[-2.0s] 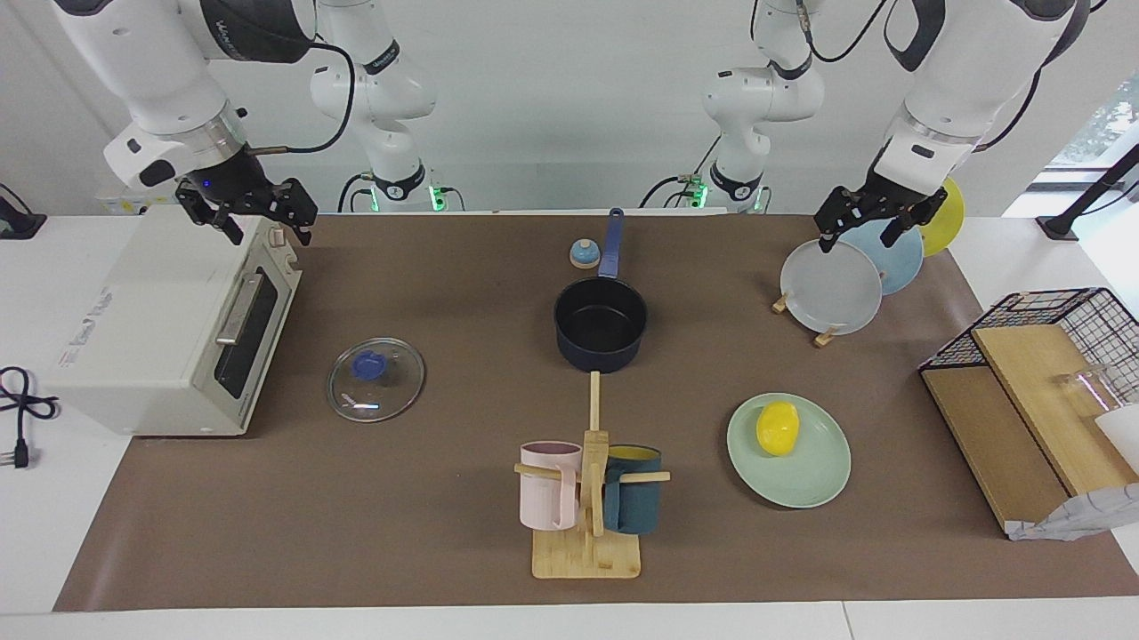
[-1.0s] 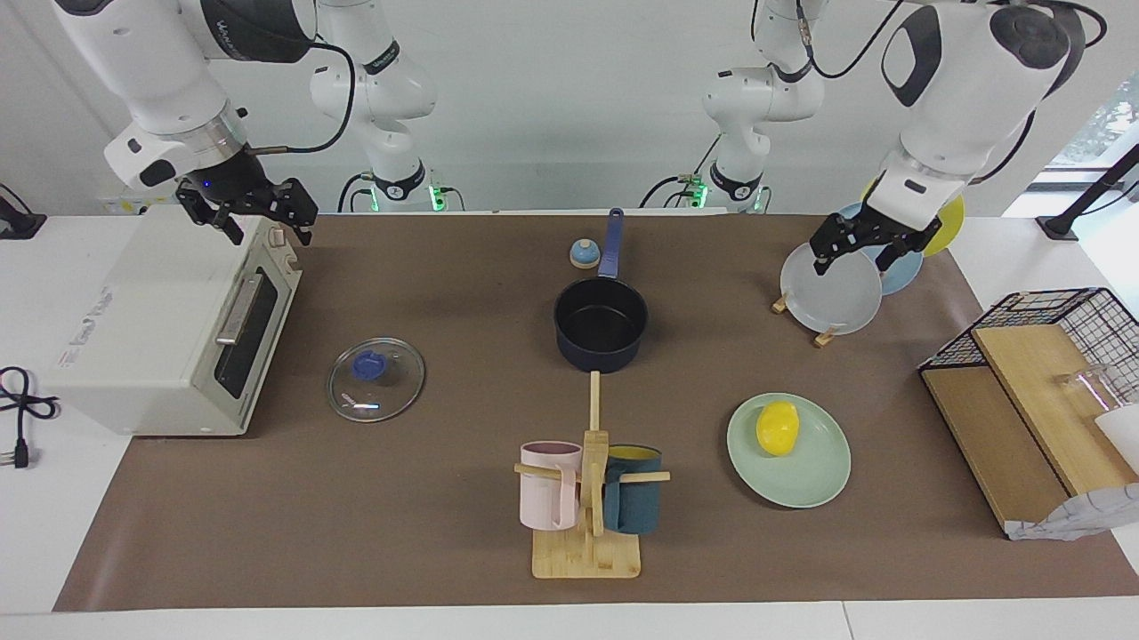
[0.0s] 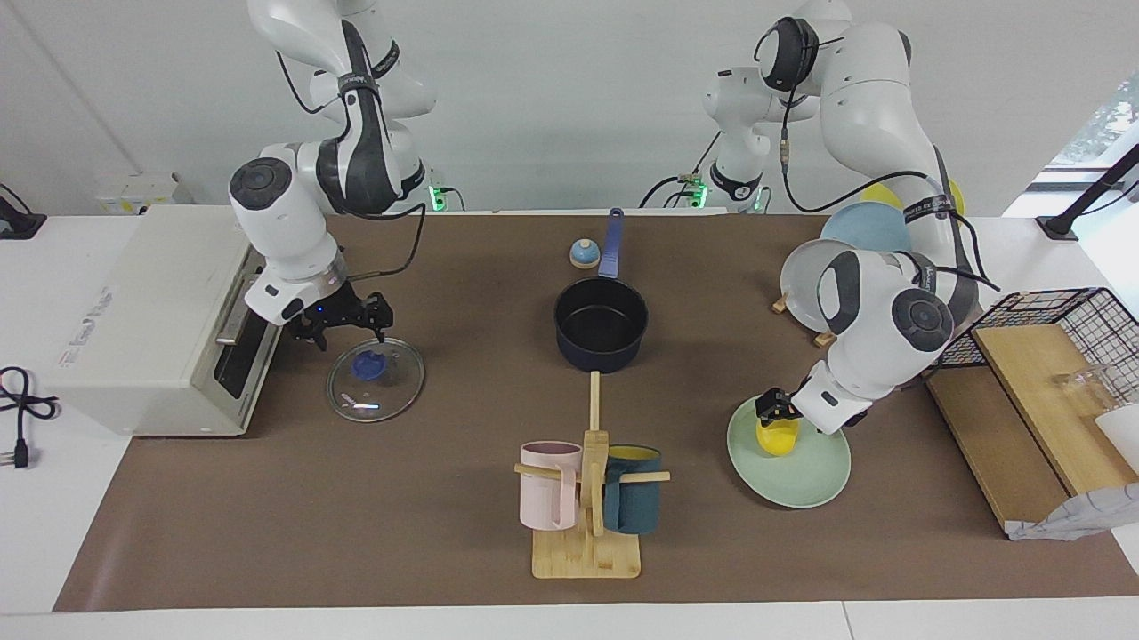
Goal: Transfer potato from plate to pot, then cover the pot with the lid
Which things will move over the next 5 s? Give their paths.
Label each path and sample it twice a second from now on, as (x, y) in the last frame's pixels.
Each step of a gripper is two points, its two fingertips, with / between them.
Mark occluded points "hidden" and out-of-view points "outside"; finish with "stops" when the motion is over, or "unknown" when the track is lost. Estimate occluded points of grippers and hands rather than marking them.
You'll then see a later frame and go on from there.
yellow potato: (778, 428) (775, 431) (775, 433) (757, 376) (677, 328) (612, 315) (601, 320) stops
glass lid with blue knob: (376, 379) (376, 379) (377, 379) (377, 379) (377, 379) (377, 379) (378, 379) (409, 366) (465, 343) (521, 319) (558, 308)
robot's left gripper: (767, 424)/(818, 429) (753, 427)/(803, 433) (759, 431)/(794, 436) (767, 388)/(805, 389) (615, 311)/(651, 310) (587, 324)/(619, 324) (581, 324)/(612, 324) (580, 322)/(611, 323) (593, 310)/(641, 309) (770, 276)/(826, 277) (846, 264)/(903, 265)
robot's right gripper: (327, 347)/(380, 339) (339, 361)/(390, 353) (354, 372)/(404, 363) (353, 369)/(403, 359) (348, 372)/(397, 360) (346, 371)/(394, 360) (357, 372)/(390, 363) (385, 358)/(420, 348) (402, 344)/(438, 335) (456, 324)/(493, 317) (584, 283)/(619, 277)

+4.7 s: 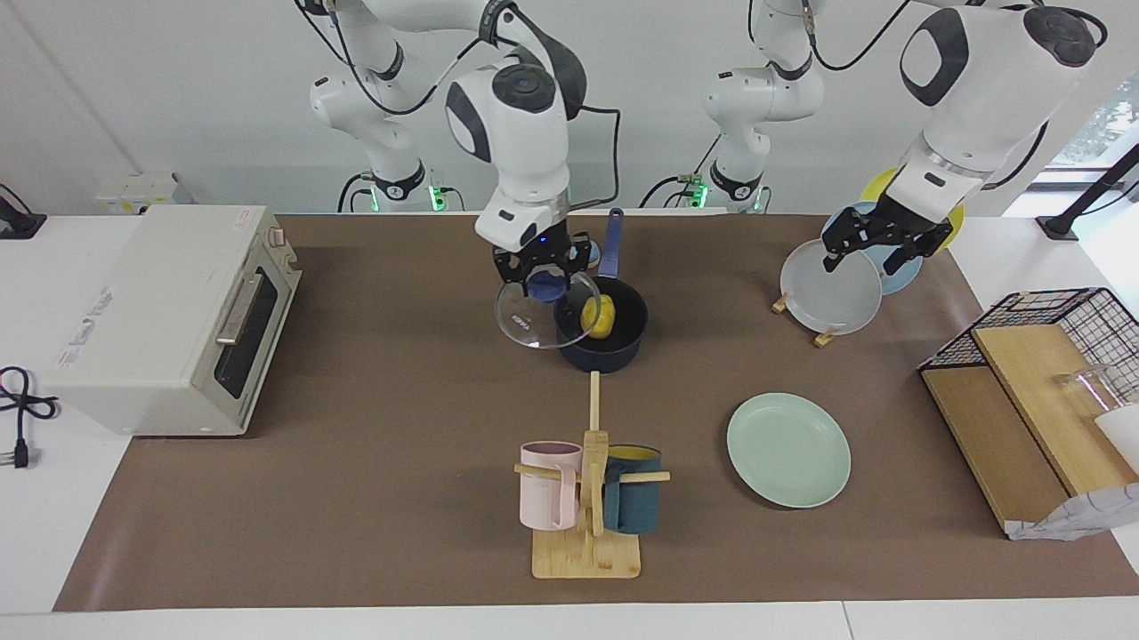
glass lid with blue knob: (548, 308) (568, 309) (587, 310) (607, 311) stops
robot's left gripper: (832, 268)/(887, 270) (854, 247)/(912, 248) (856, 241)/(915, 241) (854, 240)/(914, 239) stops
robot's right gripper: (526, 294)/(563, 289) (601, 291)/(634, 286) (595, 296)/(628, 293) (585, 305)/(618, 303) (589, 302)/(622, 300) (590, 302)/(623, 299) (585, 301)/(618, 299) (584, 301)/(617, 299) (574, 301)/(621, 298) (537, 286)/(592, 285) (389, 277)/(449, 279)

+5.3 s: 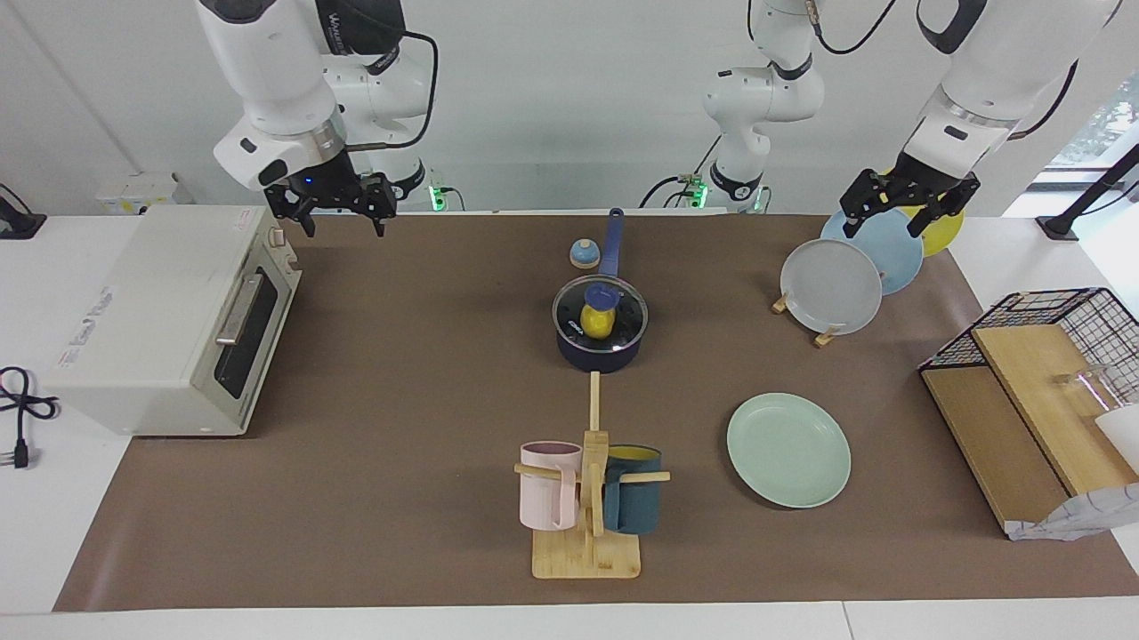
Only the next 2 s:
robot's right gripper: (307, 231)/(372, 231) (278, 228)/(342, 229) (272, 227)/(336, 229) (258, 232)/(323, 233) (255, 233)/(319, 234)

